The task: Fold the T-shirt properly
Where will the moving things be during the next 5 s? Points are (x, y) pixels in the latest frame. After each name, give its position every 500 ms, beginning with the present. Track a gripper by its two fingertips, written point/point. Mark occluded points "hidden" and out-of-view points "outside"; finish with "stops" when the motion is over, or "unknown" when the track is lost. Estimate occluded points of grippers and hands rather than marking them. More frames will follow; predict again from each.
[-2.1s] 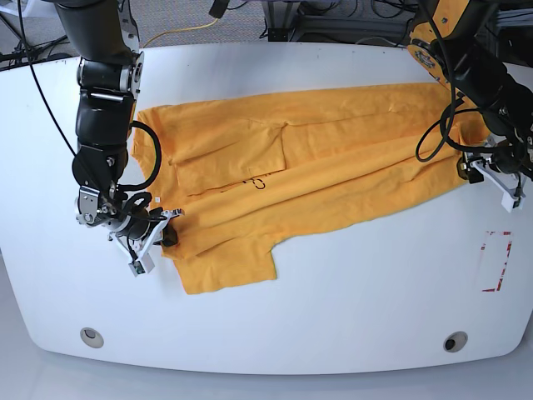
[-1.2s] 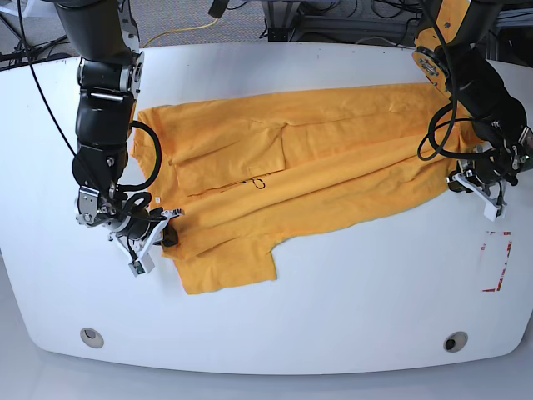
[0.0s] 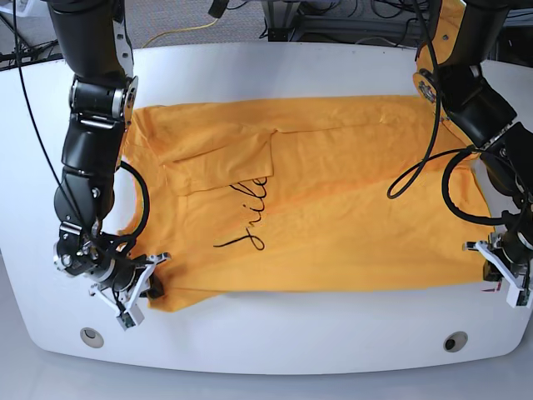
orange T-shirt: (301, 200) (333, 277) (375, 342) (358, 358) (313, 325) (311, 271) (305, 229) (304, 217) (305, 213) stops
robot's left gripper: (489, 279)/(488, 279) (531, 344)/(531, 344) outside outside outside (531, 264)/(530, 264) (514, 183)/(513, 183) (510, 175)/(509, 175) (493, 190)/(492, 190) (497, 189)/(484, 187) outside/(508, 208)
robot's right gripper: (158, 291)/(157, 291) (128, 384)/(127, 384) outside outside (91, 358)/(90, 359) (103, 273)/(102, 274) (110, 193)/(109, 193) (115, 179)/(114, 180) (126, 198)/(126, 199) (145, 192)/(113, 198) (112, 171)/(74, 176)

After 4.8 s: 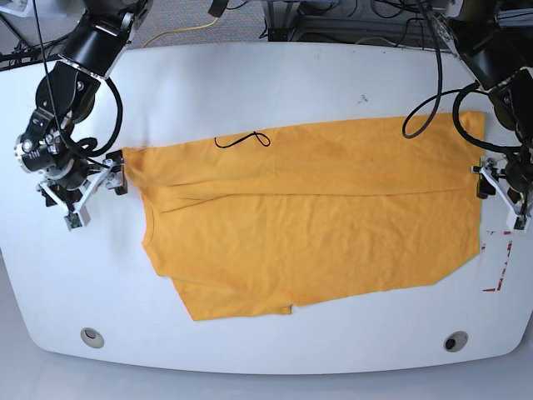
orange T-shirt: (305, 211) (305, 211) (305, 211) (306, 211) (306, 207) (298, 187) (290, 168) (286, 154) stops
robot's left gripper: (510, 203)/(485, 199) (522, 181)/(497, 176) (508, 150)/(483, 144) (494, 142)/(477, 138) (483, 136)/(479, 135) (483, 126)/(482, 125) (477, 100)/(476, 100) (481, 86)/(476, 84) (492, 123)/(470, 115) (511, 173)/(489, 167) (522, 192)/(501, 189)
robot's right gripper: (122, 191)/(84, 199) (119, 157)/(87, 159) (135, 156)/(104, 156) (143, 164)/(113, 163) (141, 164)/(126, 163) (123, 147)/(122, 147) (96, 104)/(95, 104) (102, 83)/(76, 87) (106, 91)/(71, 94) (114, 158)/(79, 159) (124, 223)/(93, 222)

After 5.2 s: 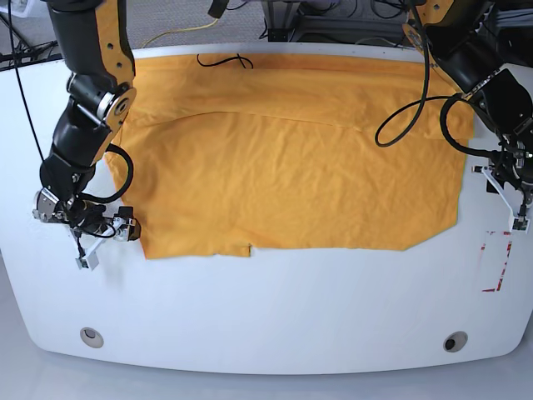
orange T-shirt: (287, 152) (287, 152) (287, 152) (287, 152) (287, 152) (287, 152) (287, 152) (290, 162) (296, 174) (303, 166) (304, 164)
robot's left gripper: (521, 196)/(500, 193) (515, 198)/(494, 195) (506, 207)/(477, 204) (465, 228)/(438, 228) (457, 231)/(430, 231) (468, 220)/(441, 220) (449, 229)/(427, 230) (440, 234)/(439, 234) (459, 237)/(457, 236) (487, 210)/(485, 210) (488, 202)/(486, 202)
robot's right gripper: (134, 237)/(106, 233) (154, 243)/(129, 237) (156, 238)/(153, 237) (156, 237)/(155, 237) (156, 237)/(155, 237) (157, 237)/(156, 237) (156, 237)/(156, 237) (146, 248)/(146, 248) (117, 243)/(116, 243) (102, 209)/(101, 210) (165, 220)/(127, 225)

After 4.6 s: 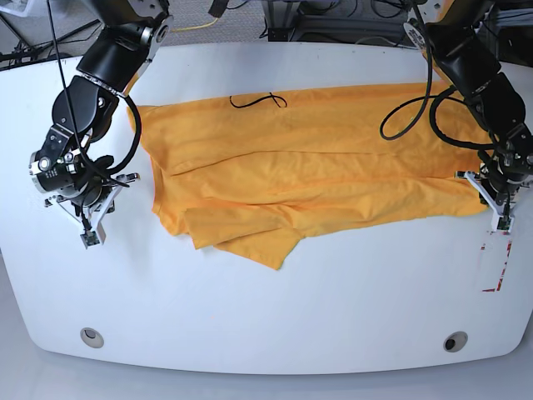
orange T-shirt: (304, 164) (304, 164) (304, 164) (304, 164) (304, 164) (310, 170) (317, 167) (318, 155) (318, 142) (320, 134) (322, 133)
robot's left gripper: (488, 206)/(486, 205) (488, 202)/(486, 201) (488, 202)/(486, 201) (488, 202)/(486, 201) (487, 202)/(486, 202) (493, 222)/(491, 222) (506, 236)/(504, 236) (507, 207)/(505, 207) (510, 159)/(508, 158) (505, 131)/(503, 130) (510, 146)/(485, 138)
robot's right gripper: (108, 208)/(107, 208) (177, 222)/(140, 228) (214, 236)/(187, 242) (218, 230)/(191, 234) (221, 236)/(216, 237) (206, 263)/(205, 263) (183, 266)/(182, 266) (180, 224)/(179, 224) (182, 183)/(181, 183) (184, 146)/(183, 146) (198, 152)/(158, 171)

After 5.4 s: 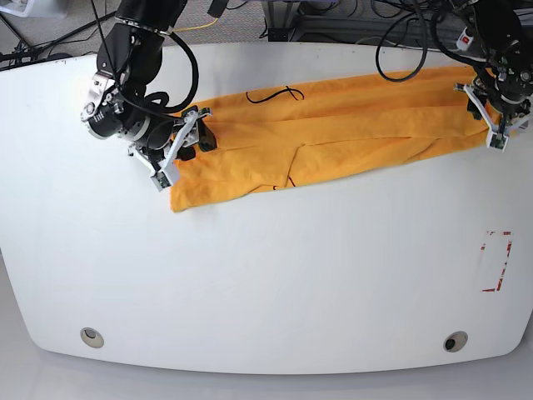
orange T-shirt: (323, 133) (331, 136) (307, 147) (289, 156) (293, 155) (293, 156) (293, 156) (293, 156) (285, 159) (272, 165) (259, 165)
robot's left gripper: (500, 131)/(480, 124) (490, 114)/(473, 108) (462, 152)/(445, 143) (481, 172)/(463, 166) (506, 158)/(479, 154) (517, 159)/(492, 156) (494, 151)/(473, 153) (459, 149)/(439, 149) (448, 144)/(447, 144) (407, 166)/(405, 165) (361, 178)/(359, 177)
robot's right gripper: (211, 150)/(192, 157) (225, 149)/(212, 154) (170, 159)/(158, 162) (157, 160)/(145, 162) (158, 160)/(146, 162) (162, 161)/(150, 163) (162, 161)/(150, 163) (163, 161)/(150, 163) (166, 162)/(153, 164) stops

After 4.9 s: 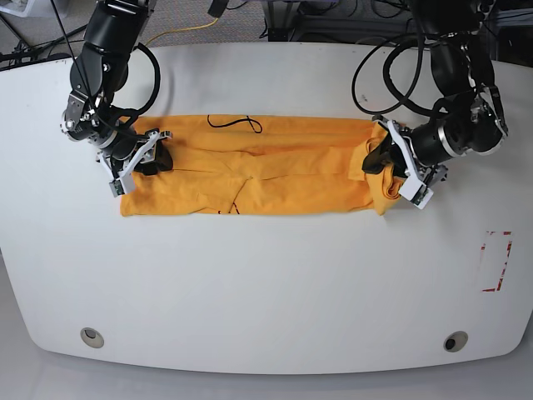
orange T-shirt: (260, 165) (256, 165) (252, 166) (249, 165) (246, 163) (245, 162) (245, 162) (243, 163) (232, 165) (260, 198) (286, 195)
robot's left gripper: (368, 176)/(366, 174) (334, 184)/(333, 183) (324, 201)/(315, 195) (264, 209)/(251, 197) (356, 186)/(341, 174) (367, 165)/(363, 162) (366, 167)/(362, 165) (368, 166)/(364, 164) (349, 160)/(345, 157) (336, 162)/(333, 160) (332, 160)/(328, 158)
robot's right gripper: (167, 162)/(154, 164) (167, 162)/(154, 164) (167, 162)/(154, 164) (167, 162)/(155, 164) (157, 179)/(125, 183) (117, 181)/(92, 173) (146, 176)/(124, 167) (154, 165)/(152, 165) (139, 175)/(137, 175) (200, 214)/(198, 215) (269, 209)/(268, 210)

